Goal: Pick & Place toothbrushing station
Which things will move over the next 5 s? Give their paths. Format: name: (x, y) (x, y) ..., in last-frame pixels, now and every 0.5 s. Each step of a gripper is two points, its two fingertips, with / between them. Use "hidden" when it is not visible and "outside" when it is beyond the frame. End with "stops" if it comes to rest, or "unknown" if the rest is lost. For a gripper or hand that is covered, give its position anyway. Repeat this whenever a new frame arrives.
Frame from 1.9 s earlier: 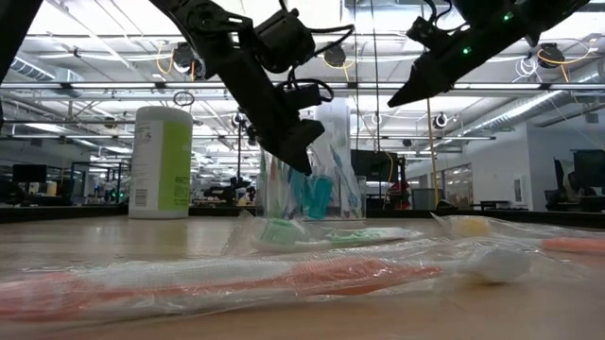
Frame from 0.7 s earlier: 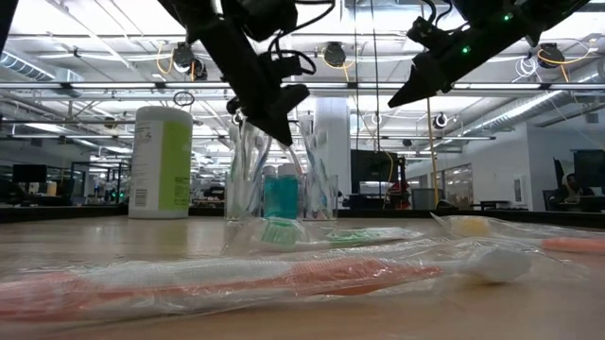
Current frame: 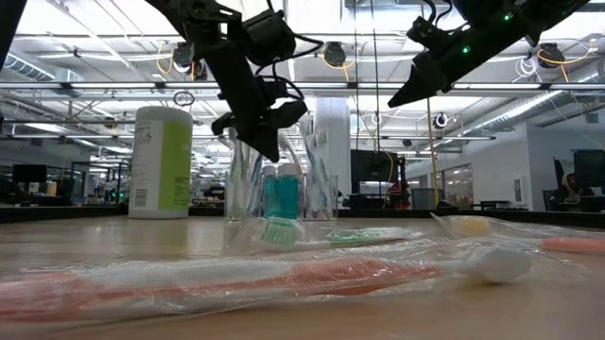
robot's left gripper: (276, 159)/(277, 159) (272, 163)/(273, 163) (271, 165)/(271, 165) (276, 164)/(276, 164) (274, 144)/(275, 144) (278, 135)/(279, 135) (280, 132)/(281, 132) (280, 131)/(281, 132) (285, 126)/(287, 127) (292, 129)/(293, 130) (293, 128)/(294, 128)
robot's right gripper: (389, 105)/(389, 105) (389, 105)/(389, 105) (389, 105)/(389, 105) (389, 105)/(389, 105) (389, 105)/(389, 105) (389, 105)/(389, 105) (386, 102)/(387, 102) (377, 72)/(377, 80) (466, 157)/(468, 164) (521, 220)/(519, 224) (517, 238)/(513, 239)

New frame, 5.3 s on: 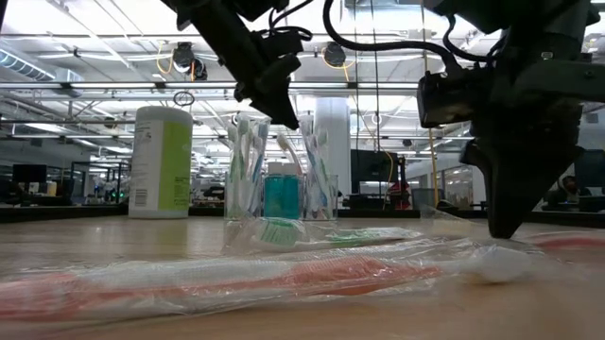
wrapped orange toothbrush with yellow bristles: (546, 239) (466, 188) (397, 155) (335, 135) (322, 146) (322, 162) (320, 164) stops
robot's left gripper: (296, 126)/(296, 126) (268, 123)/(268, 123) (244, 73)/(244, 73) (244, 75)/(245, 75) (243, 77)/(244, 77) (240, 79)/(242, 79) (241, 79)/(242, 79) (246, 80)/(247, 80) (277, 50)/(278, 47) (322, 49)/(323, 42) (290, 222)/(290, 208)
robot's right gripper: (503, 239)/(502, 239) (449, 188)/(449, 188) (339, 72)/(339, 72) (325, 94)/(325, 94) (322, 111)/(322, 111) (329, 141)/(329, 141) (327, 147)/(327, 147) (325, 144)/(330, 144) (356, 105)/(360, 106) (369, 100)/(373, 102) (379, 124)/(381, 127)

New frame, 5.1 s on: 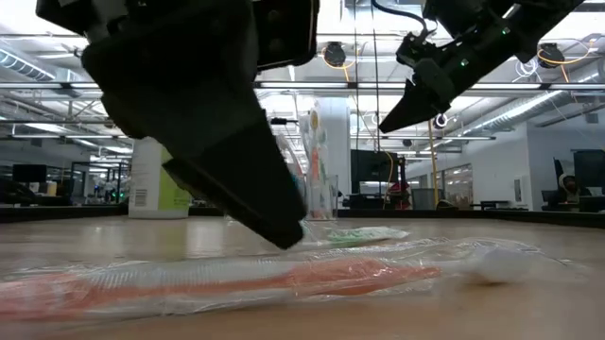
wrapped orange toothbrush with white bristles: (253, 281) (281, 285) (337, 276) (277, 67) (232, 2) (309, 6) (313, 4) (317, 1) (326, 6) (340, 14) (337, 22)
robot's left gripper: (303, 230)/(303, 210) (273, 328)/(245, 330) (242, 321)/(239, 322) (258, 50)/(258, 48) outside (308, 12)/(310, 11) (306, 1)/(307, 1) outside (326, 9)/(328, 8) (339, 11)/(341, 8) (345, 19)/(356, 2)
robot's right gripper: (381, 128)/(382, 130) (378, 124)/(379, 126) (377, 123)/(379, 125) (376, 122)/(378, 123) outside/(358, 14) outside outside outside outside outside outside

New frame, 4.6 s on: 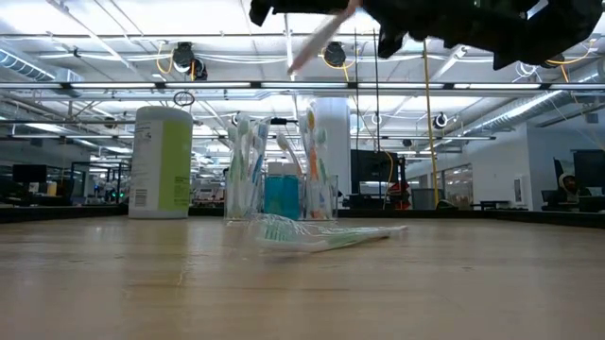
wrapped orange toothbrush with white bristles: (342, 16) (335, 24) (331, 30) (318, 35) (280, 7) (271, 42) (242, 118) (244, 153) (240, 163) (235, 163) (231, 163)
robot's left gripper: (342, 9)/(346, 4) (343, 30)/(354, 12) (350, 26)/(353, 20) (342, 41)/(343, 40) outside (278, 47)/(279, 47) (253, 98)/(253, 98) (253, 135)/(255, 135) (240, 146)/(242, 146) (239, 149)/(243, 149) (214, 126)/(234, 128)
robot's right gripper: outside outside outside (341, 11)/(336, 24) (368, 77)/(367, 79) (368, 69)/(367, 73) (367, 66)/(367, 71) (367, 67)/(368, 74) (368, 69)/(369, 78) (368, 71)/(370, 79) (374, 81)/(372, 88)

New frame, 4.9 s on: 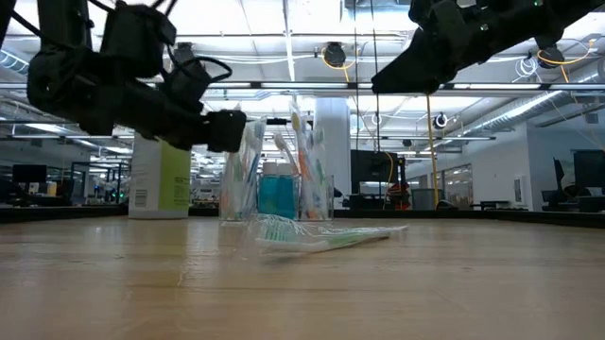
wrapped green toothbrush: (329, 237) (329, 237) (330, 237) (336, 238) (341, 234) (302, 109) (307, 66) (314, 103) (306, 138) (311, 154) (310, 164)
robot's left gripper: (221, 138)/(239, 140) (213, 73)/(228, 72) (215, 108)/(226, 110) (222, 114)/(232, 116) (222, 114)/(232, 115) (222, 114)/(232, 116) (223, 116)/(233, 118) (229, 124)/(239, 124) (232, 126)/(241, 126) stops
robot's right gripper: (373, 80)/(373, 88) (350, 67)/(337, 77) (352, 174)/(315, 175) (329, 242)/(296, 236) (317, 235)/(315, 235) (244, 97)/(244, 97) (312, 23)/(312, 23) (307, 80)/(307, 80) (296, 112)/(296, 112) (313, 124)/(313, 124) (316, 146)/(316, 146)

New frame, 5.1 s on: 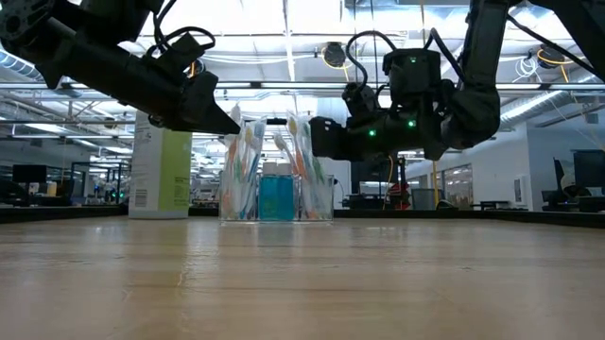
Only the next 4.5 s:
robot's left gripper: (230, 129)/(240, 128) (230, 129)/(240, 129) (230, 129)/(240, 129) (230, 126)/(239, 127) (236, 108)/(243, 105) (196, 32)/(199, 24) (161, 26)/(160, 16) (131, 22)/(123, 11) (140, 43)/(131, 36) (138, 64)/(123, 58)
robot's right gripper: (316, 150)/(316, 150) (313, 151)/(318, 151) (322, 139)/(330, 137) (380, 110)/(385, 111) (426, 81)/(424, 87) (442, 81)/(438, 86) (462, 82)/(455, 88) (463, 88)/(456, 93) stops

